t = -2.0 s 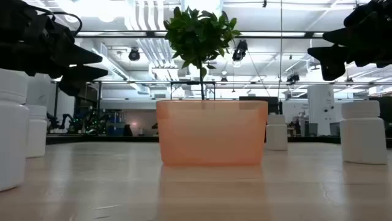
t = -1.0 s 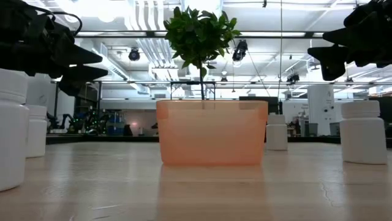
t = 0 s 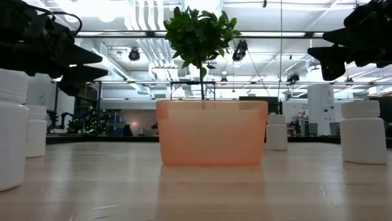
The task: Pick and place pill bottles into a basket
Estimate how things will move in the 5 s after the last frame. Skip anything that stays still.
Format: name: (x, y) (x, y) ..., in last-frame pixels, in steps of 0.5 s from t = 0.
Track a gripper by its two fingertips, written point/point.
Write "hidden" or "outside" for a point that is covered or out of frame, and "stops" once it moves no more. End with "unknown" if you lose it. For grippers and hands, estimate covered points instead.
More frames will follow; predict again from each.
robot's right gripper: (322, 38)/(308, 51) (322, 38)/(308, 51) (322, 38)/(308, 51) (321, 24)/(308, 43) outside outside outside outside outside outside outside

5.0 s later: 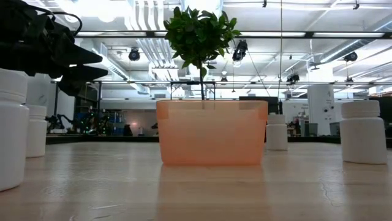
robot's right gripper: outside outside (371, 19)/(337, 43) (391, 66)/(354, 82) (385, 67)/(350, 83) (387, 64)/(332, 90) outside/(336, 114) (383, 99)/(330, 115) (371, 112)/(325, 123) (377, 98)/(328, 114) (381, 105)/(332, 119)

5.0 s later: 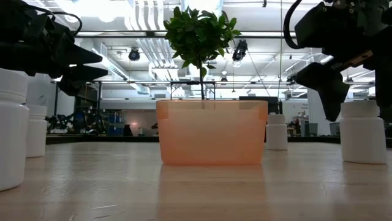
white pill bottle: (363, 132) (351, 112) (339, 92) (326, 72) (281, 62) (251, 65) (243, 88) (235, 111) (232, 127) (235, 130) hidden
robot's right gripper: (381, 105)/(332, 119) (368, 109)/(341, 116) (368, 82)/(344, 93) (330, 51)/(313, 61) (267, 31)/(256, 42) (252, 42)/(242, 52) (234, 58)/(225, 67) (231, 99)/(223, 103) (233, 100)/(225, 104) (239, 103)/(227, 109) (240, 75)/(227, 86)

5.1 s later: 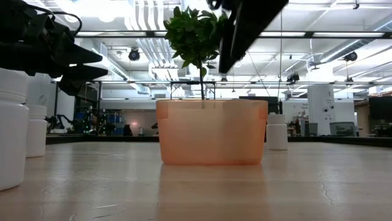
white pill bottle: (276, 133) (276, 133) (276, 133) (276, 133) (276, 133) (276, 132) (276, 129) (276, 119) (269, 82) (250, 57) (237, 71)
robot's right gripper: (238, 57)/(225, 71) (244, 40)/(238, 56) (284, 66)/(281, 76) (281, 92)/(278, 98) (276, 109)/(271, 113) (276, 121)/(271, 124) (274, 124)/(271, 126) (270, 109)/(269, 113) (266, 66)/(264, 71) (248, 44)/(245, 50) (238, 50)/(234, 58)

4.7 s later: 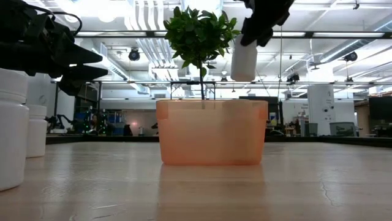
white pill bottle: (244, 58) (232, 80) (229, 104) hidden hidden hidden hidden hidden hidden hidden hidden
orange plastic basket: (212, 132) (212, 132) (212, 132) (220, 132) stops
robot's right gripper: (243, 45)/(240, 52) (230, 62)/(227, 69) (227, 90)/(223, 94) (235, 112)/(231, 114) (238, 113)/(230, 115) (224, 91)/(217, 97) (211, 77)/(209, 84) (207, 70)/(211, 78) (220, 64)/(221, 71) (223, 59)/(223, 66) (217, 59)/(216, 69)

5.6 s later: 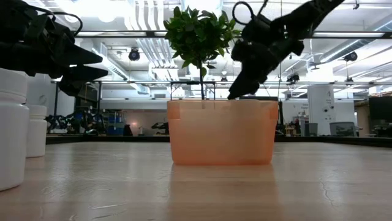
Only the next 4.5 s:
robot's right gripper: (229, 90)/(227, 97) (232, 95)/(230, 101) (231, 95)/(229, 101) (225, 104)/(223, 108) (222, 109)/(219, 112) (218, 112)/(216, 115) (216, 110)/(214, 113) (213, 109)/(211, 112) (211, 121)/(210, 124) (207, 117)/(206, 121)

